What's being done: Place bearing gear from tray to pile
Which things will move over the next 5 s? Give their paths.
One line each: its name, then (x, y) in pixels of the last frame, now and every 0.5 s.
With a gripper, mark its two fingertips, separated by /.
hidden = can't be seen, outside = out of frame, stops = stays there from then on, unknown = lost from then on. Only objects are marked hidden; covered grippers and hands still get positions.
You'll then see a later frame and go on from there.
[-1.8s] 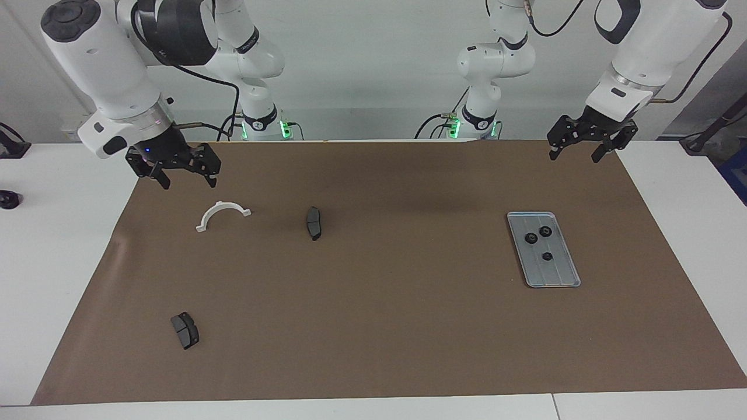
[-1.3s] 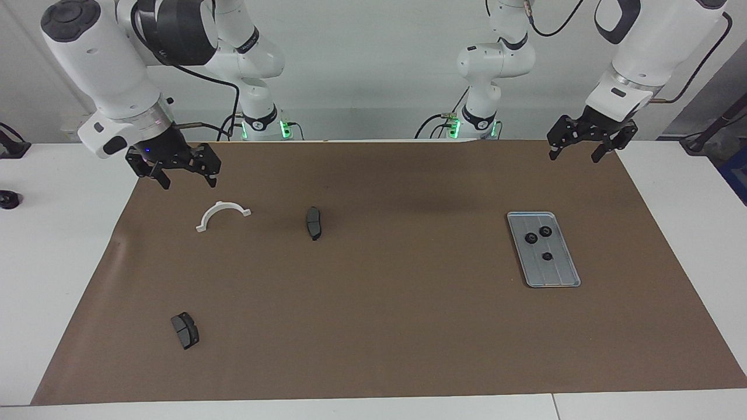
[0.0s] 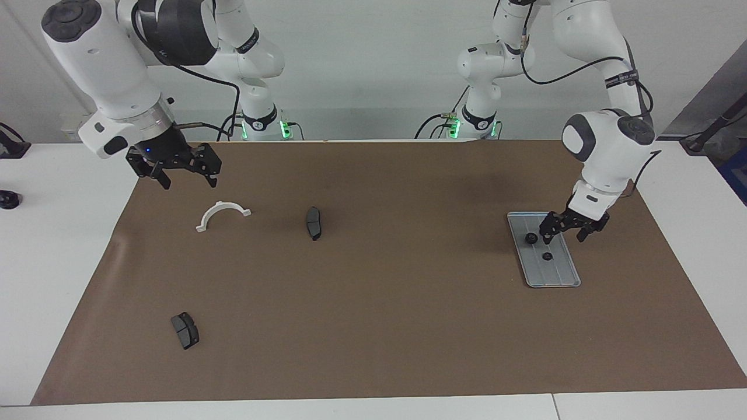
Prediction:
small black bearing gear: (547, 255) (547, 255) (547, 255) (547, 255) (541, 254) (531, 252) (459, 249) (409, 259) (396, 264) stops
robot's left gripper: (544, 249)/(575, 247) (540, 261)/(563, 259) (541, 261)/(558, 259) (545, 261)/(553, 260) (545, 260)/(553, 259) (530, 254)/(538, 253) (430, 253)/(438, 250) (396, 267)/(407, 263) (409, 267)/(436, 256) (503, 256)/(528, 240) (527, 251)/(547, 234)
robot's right gripper: (169, 186)/(212, 184) (169, 186)/(212, 184) (169, 186)/(212, 184) (169, 186)/(212, 184) (169, 184)/(212, 183) (174, 177)/(218, 175) (174, 176)/(218, 174) (179, 180)/(222, 177) (217, 218)/(257, 214) (295, 250)/(330, 246) (361, 264)/(394, 263)

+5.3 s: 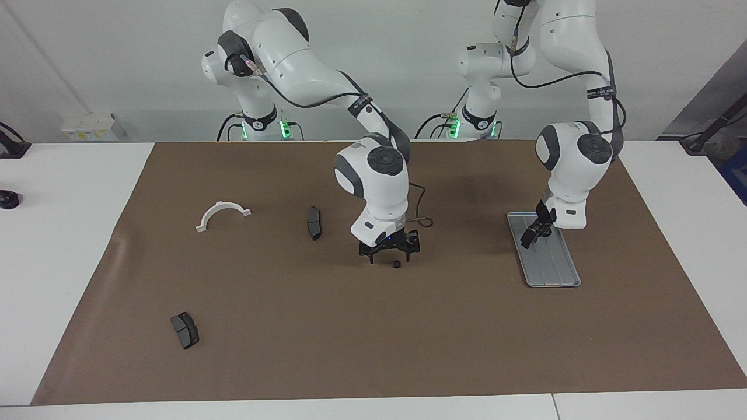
small black bearing gear: (396, 264) (396, 264) (396, 264) (396, 264) (394, 265) (372, 273) (289, 292) (241, 302) (235, 303) stops
black bearing gear: (531, 238) (531, 238) (531, 238) (531, 238) (531, 238) (520, 238) (457, 237) (409, 240) (391, 252) stops
robot's left gripper: (528, 246)/(545, 230) (526, 244)/(539, 232) (526, 244)/(537, 234) (527, 245)/(538, 235) (528, 244)/(536, 237) (535, 245)/(542, 240) (474, 243)/(484, 239) (394, 249)/(404, 245) (384, 256)/(404, 248) (463, 248)/(486, 231) (537, 244)/(557, 226)
robot's right gripper: (375, 261)/(407, 259) (377, 262)/(409, 259) (379, 267)/(408, 263) (388, 267)/(400, 266) (389, 267)/(397, 267) (345, 292)/(354, 291) (266, 304)/(275, 302) (232, 304)/(242, 303) (205, 306)/(236, 302) (253, 302)/(287, 297) (346, 279)/(377, 277)

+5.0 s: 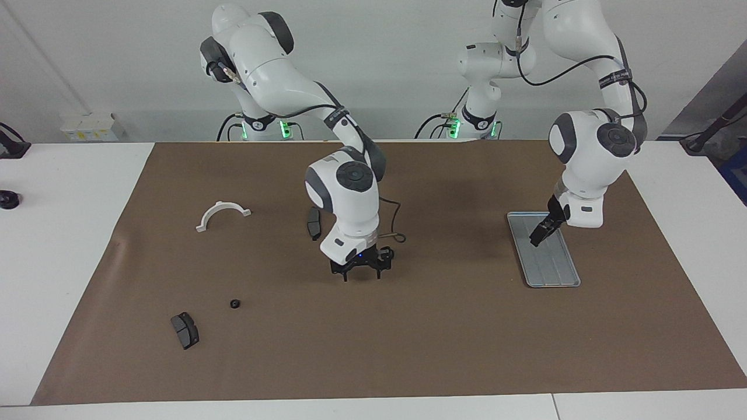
black bearing gear: (389, 254) (389, 254) (389, 254) (389, 254) (352, 260) (278, 272) (246, 266) (236, 254) stops
black bearing gear: (545, 231) (545, 231) (545, 231) (545, 231) (545, 232) (546, 233) (508, 234) (432, 235) (389, 259) stops
robot's left gripper: (535, 244)/(555, 226) (540, 239)/(557, 222) (540, 238)/(553, 225) (540, 238)/(552, 227) (541, 237)/(549, 230) (543, 237)/(550, 231) (513, 238)/(523, 234) (424, 238)/(435, 234) (385, 265)/(395, 261) (386, 261)/(408, 251) (480, 234)/(513, 227)
robot's right gripper: (344, 280)/(374, 278) (374, 264)/(402, 263) (377, 259)/(400, 258) (381, 259)/(393, 259) (343, 277)/(355, 276) (265, 285)/(278, 283) (238, 271)/(251, 269) (229, 257)/(242, 255) (225, 256)/(259, 251) (261, 258)/(296, 253) (324, 262)/(357, 257)

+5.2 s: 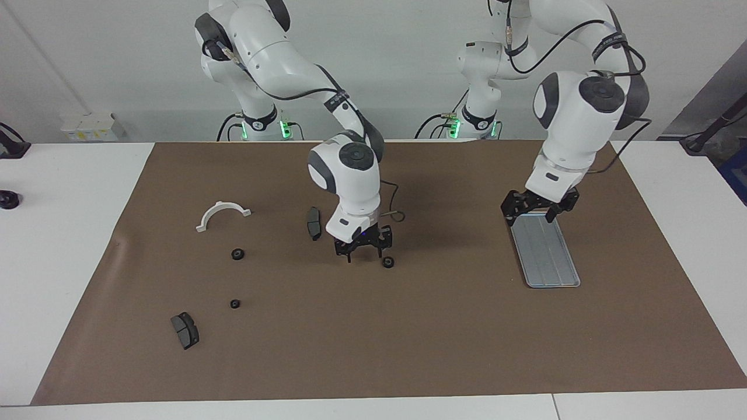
black bearing gear: (388, 261) (388, 261) (388, 261) (387, 261) (385, 260) (343, 284) (296, 303) (269, 307) (259, 307) stops
robot's left gripper: (512, 223)/(548, 220) (568, 195)/(607, 196) (556, 173)/(595, 174) (558, 159)/(598, 159) (558, 158)/(598, 159) (565, 158)/(604, 158) stops
robot's right gripper: (349, 261)/(378, 256) (374, 263)/(399, 260) (376, 265)/(399, 262) (377, 265)/(392, 263) (378, 265)/(390, 263) (337, 289)/(349, 287) (277, 310)/(291, 307) (250, 310)/(264, 307) (240, 307)/(273, 300) (229, 296)/(264, 289) (223, 278)/(261, 272)

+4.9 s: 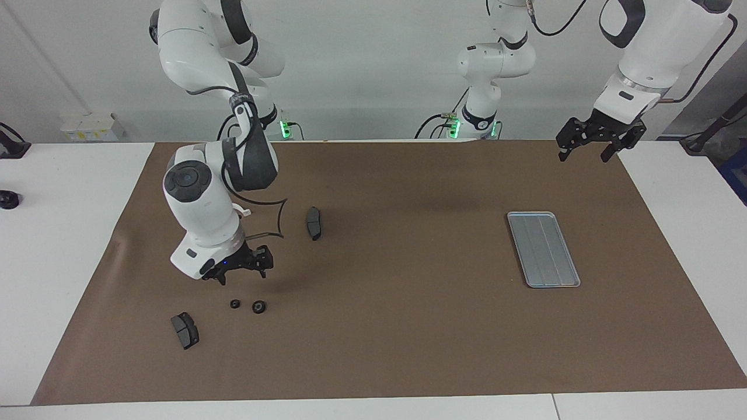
robot's right gripper: (225, 282)/(261, 276) (216, 264)/(256, 258) (231, 269)/(245, 267) (179, 238)/(220, 236) (153, 174)/(200, 175) (143, 170)/(188, 172) (146, 171)/(189, 172) (154, 188)/(198, 188) (161, 193)/(204, 193) (166, 192)/(209, 192) (162, 187)/(205, 187)

